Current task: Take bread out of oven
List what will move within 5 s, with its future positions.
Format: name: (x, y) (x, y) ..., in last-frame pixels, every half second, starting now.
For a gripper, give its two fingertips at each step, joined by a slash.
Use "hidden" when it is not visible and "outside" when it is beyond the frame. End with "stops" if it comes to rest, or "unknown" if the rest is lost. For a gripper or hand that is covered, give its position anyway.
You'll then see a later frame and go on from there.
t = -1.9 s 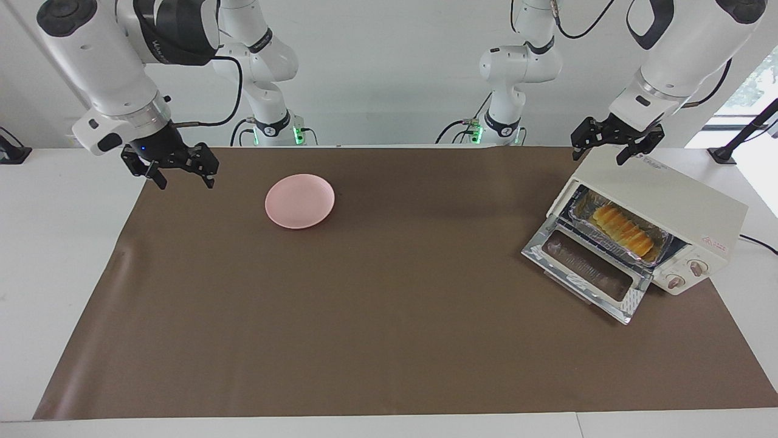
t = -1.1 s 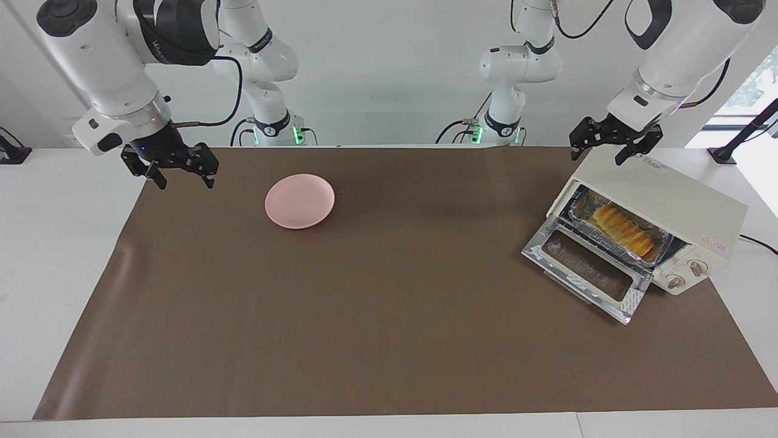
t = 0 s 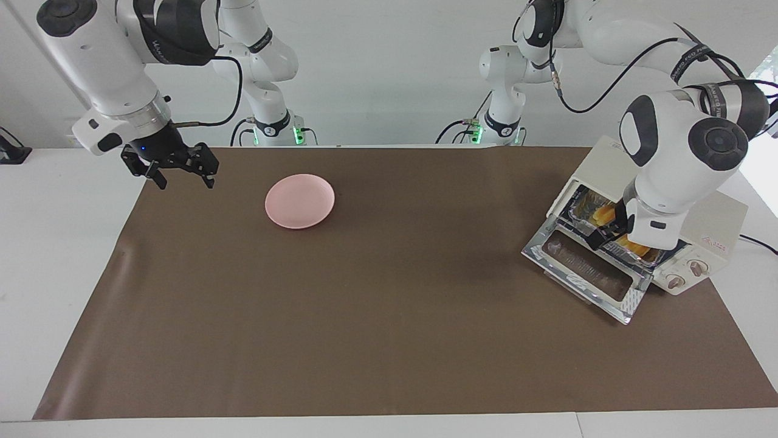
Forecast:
foil tray: (617, 227) (617, 227) (617, 227) (617, 227) (618, 227) (609, 231) (549, 250) (489, 249) (423, 264) (411, 258) (395, 251)
yellow ridged bread: (622, 230) (622, 230) (622, 230) (622, 230) (623, 230) (614, 237) (551, 256) (487, 255) (421, 272) (408, 266) (395, 259)
robot's left gripper: (602, 252)/(632, 230) (594, 256)/(614, 229) (590, 254)/(608, 228) (594, 252)/(605, 236) (601, 244)/(603, 240) (606, 251)/(607, 251) (516, 253)/(517, 252) (450, 243)/(451, 243) (393, 260)/(394, 260) (369, 245)/(369, 245) (364, 248)/(375, 248)

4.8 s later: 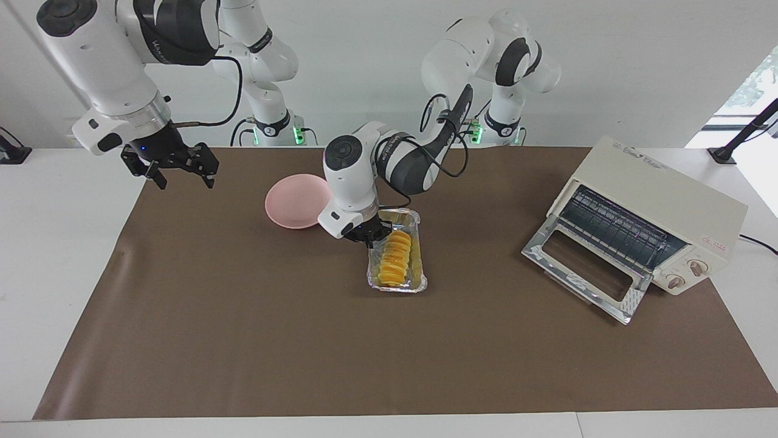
robot's left gripper: (369, 247)/(370, 247) (366, 250)/(394, 247) (456, 238)/(494, 229) (556, 181)/(596, 177) (568, 141)/(607, 141) (567, 152)/(605, 152) (568, 153)/(607, 153) (573, 148)/(612, 148) stops
robot's right gripper: (166, 186)/(210, 185) (166, 186)/(210, 185) (166, 186)/(210, 185) (166, 186)/(210, 185) (166, 186)/(210, 185) (166, 186)/(210, 185) (208, 193)/(251, 188) (284, 213)/(322, 205) (334, 236)/(370, 231) (349, 249)/(383, 248) (358, 251)/(377, 251)

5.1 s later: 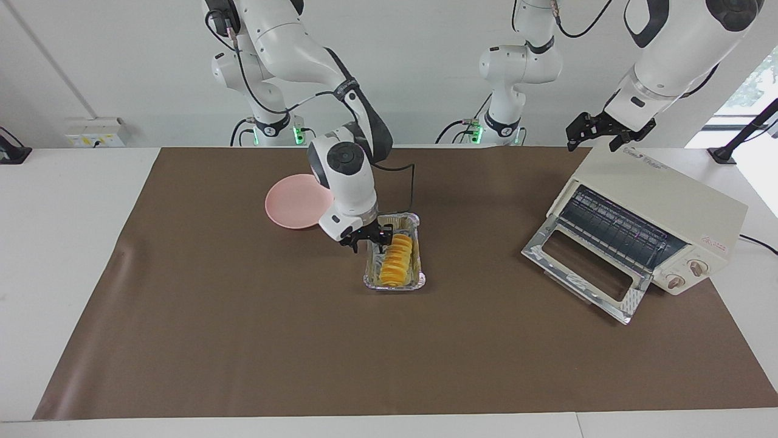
foil tray: (394, 251) (367, 259) (298, 273) (276, 277) stops
yellow ridged bread: (396, 260) (368, 267) (302, 283) (282, 286) (282, 286) (282, 286) (282, 286) (282, 286) (280, 264) (294, 204) (292, 194)
robot's right gripper: (360, 251)/(372, 251) (340, 257)/(341, 257) (255, 273)/(256, 273) (246, 273)/(258, 272) (235, 268)/(271, 266) (256, 276)/(290, 278) (263, 277)/(292, 279) (280, 278)/(287, 279) (279, 241)/(282, 241) (295, 189)/(298, 189) (291, 175)/(294, 175)

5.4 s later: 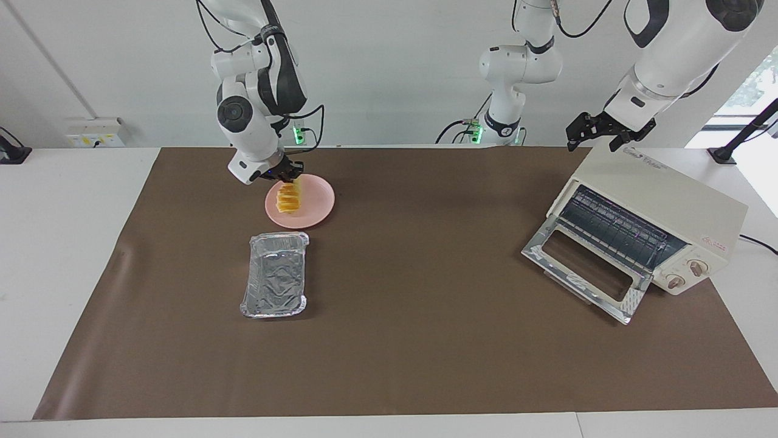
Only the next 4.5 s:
robot's right gripper: (288, 182)/(290, 182) (289, 183)/(291, 183) (288, 183)/(294, 183) (276, 184)/(305, 182) (231, 177)/(267, 177) (184, 152)/(228, 150) (165, 149)/(211, 148) stops

